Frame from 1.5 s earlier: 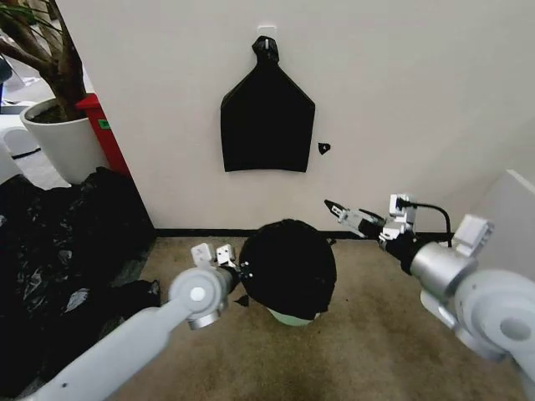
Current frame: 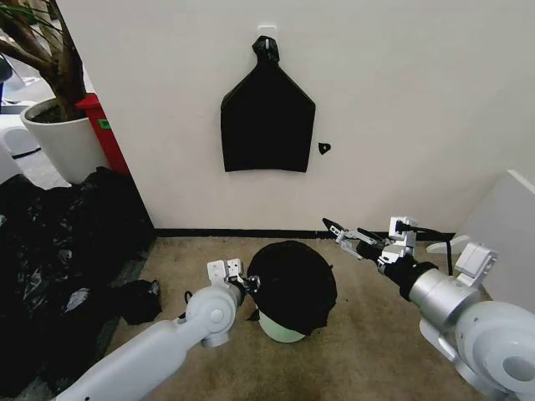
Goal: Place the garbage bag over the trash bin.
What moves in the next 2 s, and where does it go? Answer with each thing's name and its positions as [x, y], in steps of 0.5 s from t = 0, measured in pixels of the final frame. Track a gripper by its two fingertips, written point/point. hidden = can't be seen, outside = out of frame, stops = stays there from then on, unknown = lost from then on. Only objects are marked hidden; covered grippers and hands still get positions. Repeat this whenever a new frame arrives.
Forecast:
robot's left gripper: [245, 280]/[258, 277] [227, 274]/[255, 268] [162, 222]/[196, 230] [107, 199]/[149, 213] [38, 227]/[95, 242]
robot's right gripper: [356, 227]/[329, 219] [351, 222]/[324, 216] [387, 225]/[354, 222] [420, 255]/[380, 250] [437, 261]/[390, 256]

